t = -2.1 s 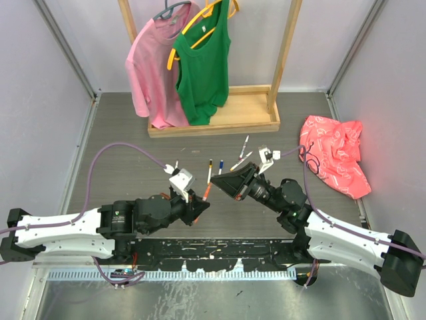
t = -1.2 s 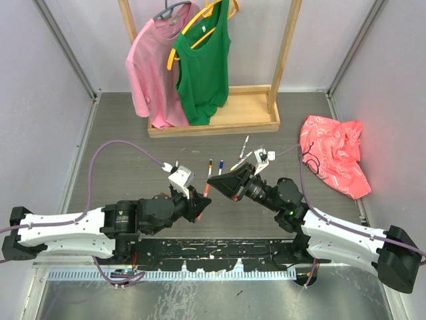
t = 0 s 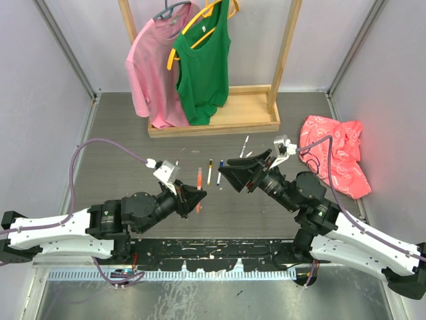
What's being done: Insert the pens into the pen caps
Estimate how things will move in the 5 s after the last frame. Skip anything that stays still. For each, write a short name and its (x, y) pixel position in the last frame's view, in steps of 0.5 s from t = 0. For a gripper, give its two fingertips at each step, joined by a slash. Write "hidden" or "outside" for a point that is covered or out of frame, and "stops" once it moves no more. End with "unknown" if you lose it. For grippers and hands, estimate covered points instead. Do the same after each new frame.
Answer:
orange pen: (199, 190) (206, 197) (208, 199) (208, 198) (206, 195) (202, 192) hidden hidden (200, 201) (206, 198) (212, 197)
robot's left gripper: (203, 190)/(205, 191) (209, 197)/(211, 198) (212, 198)/(214, 199) (211, 198)/(213, 199) (210, 194)/(212, 195) (205, 190)/(207, 191) (194, 198)/(195, 200) (186, 205)/(187, 207) (194, 203)/(196, 205) (209, 195)/(211, 198) (216, 195)/(218, 198)
robot's right gripper: (219, 167)/(226, 160) (207, 173)/(214, 166) (203, 176)/(208, 170) (204, 175)/(206, 174) (203, 174)/(204, 173) (198, 173)/(200, 172) (188, 186)/(190, 185) (184, 194)/(185, 193) (191, 189)/(193, 189) (202, 178)/(204, 177) (212, 178)/(217, 175)

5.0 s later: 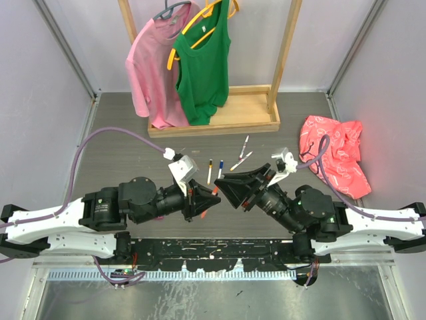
orange pen: (212, 197) (213, 192) (216, 197) (216, 197) (216, 197) (213, 199) (209, 201) (206, 203) (203, 198) (199, 191) (200, 190)
robot's left gripper: (218, 194)/(219, 196) (219, 191)/(220, 193) (223, 195)/(224, 197) (223, 196)/(224, 198) (223, 196)/(224, 198) (223, 196)/(224, 198) (219, 194)/(220, 196) (211, 202)/(212, 204) (216, 193)/(217, 195) (209, 190)/(210, 192) (207, 184)/(209, 186)
robot's right gripper: (215, 179)/(221, 174) (224, 177)/(232, 169) (211, 179)/(218, 171) (217, 175)/(223, 168) (218, 175)/(222, 170) (217, 175)/(218, 174) (210, 178)/(211, 177) (204, 189)/(206, 188) (204, 187)/(210, 181) (220, 188)/(227, 179) (196, 210)/(203, 199)

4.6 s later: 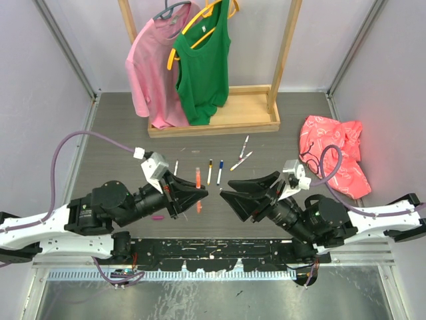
orange pen: (198, 190) (201, 190) (203, 190) (209, 189) (216, 187) (216, 187) (209, 196) (207, 200) (208, 200) (207, 200) (203, 199)
robot's left gripper: (205, 188)/(207, 190) (209, 185)/(210, 187) (212, 189)/(213, 191) (217, 193)/(219, 195) (214, 187)/(219, 195) (176, 179)/(183, 191) (172, 179)/(181, 191) (194, 185)/(208, 197) (205, 195)/(211, 200) (205, 197)/(212, 203) (209, 202)/(211, 203)
robot's right gripper: (218, 192)/(225, 182) (192, 213)/(200, 202) (195, 208)/(201, 199) (199, 204)/(202, 199) (203, 198)/(205, 196) (212, 181)/(215, 178) (212, 189)/(213, 187) stops

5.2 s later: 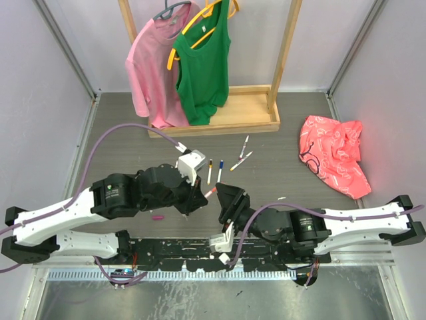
orange pen: (202, 199) (188, 188) (177, 179) (182, 182) (189, 183) (188, 182) (196, 187) (195, 190) (194, 192) (183, 189) (173, 186)
robot's left gripper: (204, 199)/(206, 200) (190, 192)/(191, 193) (181, 181)/(182, 182) (186, 182)/(187, 183) (193, 185)/(194, 186) (191, 183)/(192, 184) (198, 188)/(199, 189) (199, 188)/(203, 192) (198, 187)/(203, 192) (201, 189)/(202, 190) (180, 185)/(181, 186)
robot's right gripper: (217, 193)/(215, 185) (216, 200)/(220, 186) (193, 196)/(204, 186) (194, 177)/(199, 176) (196, 170)/(199, 171) (197, 172)/(202, 174) (197, 171)/(201, 173) (196, 172)/(198, 172) (191, 177)/(194, 177) (192, 178)/(196, 177) (208, 175)/(219, 173)

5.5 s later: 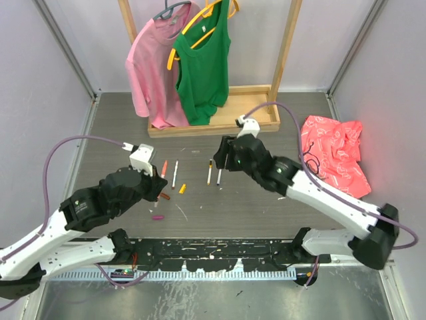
orange pen: (161, 183) (147, 183) (147, 189) stops
robot's left gripper: (164, 180)/(165, 180) (151, 181)/(152, 181) (151, 186)/(152, 186) stops
robot's right gripper: (215, 157)/(230, 156) (194, 159)/(206, 153) (192, 155)/(198, 145) (194, 155)/(198, 146) (194, 155)/(196, 150) (191, 152)/(192, 151) (214, 151)/(215, 151) (239, 194)/(240, 194) (240, 209)/(242, 208) stops

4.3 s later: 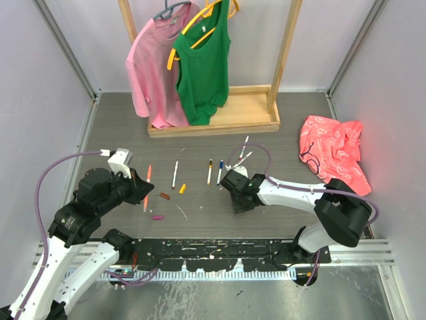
orange pen: (147, 188) (147, 188) (148, 187) (160, 183) (181, 193) (205, 200) stops
clear pen cap: hidden hidden hidden hidden (222, 158) (240, 157) (231, 159) (225, 162) (221, 165) (218, 167) (217, 167)
robot's left gripper: (151, 185)/(152, 185) (151, 185)/(152, 185) (151, 184)/(152, 184) (163, 178)/(164, 178) (190, 193)/(191, 194) (210, 197)/(211, 198) stops
robot's right gripper: (238, 211)/(242, 210) (238, 211)/(240, 210) (233, 197)/(236, 196) (216, 171)/(218, 170) (221, 159)/(223, 158) (240, 158)/(241, 158) (230, 160)/(230, 159) (224, 163)/(224, 163) (220, 166)/(220, 165) (217, 168)/(218, 167) (216, 168)/(217, 168)

